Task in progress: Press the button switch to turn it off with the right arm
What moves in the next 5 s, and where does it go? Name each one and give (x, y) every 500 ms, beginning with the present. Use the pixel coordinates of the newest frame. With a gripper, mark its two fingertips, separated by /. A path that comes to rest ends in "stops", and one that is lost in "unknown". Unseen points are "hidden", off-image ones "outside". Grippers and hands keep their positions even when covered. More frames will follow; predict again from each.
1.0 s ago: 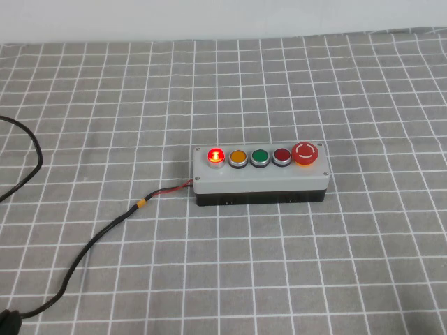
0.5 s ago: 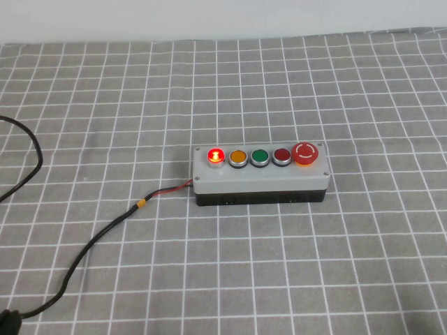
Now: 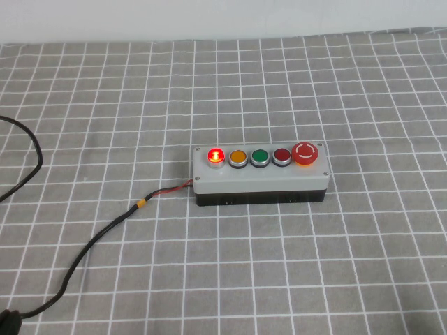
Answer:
robot's right gripper: outside outside outside (442, 199)/(442, 199) (283, 152)/(283, 152) (217, 146)/(217, 146) (211, 146)/(211, 146) (213, 151)/(213, 151) (218, 146)/(218, 146) (270, 109)/(270, 109) (393, 212)/(393, 212)

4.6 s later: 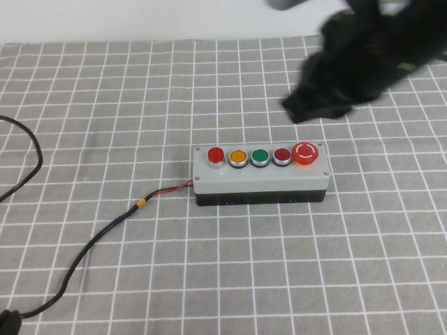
robot's right gripper: (293, 112)/(293, 112) (417, 242)/(417, 242) (444, 218)/(444, 218) outside outside outside outside stops

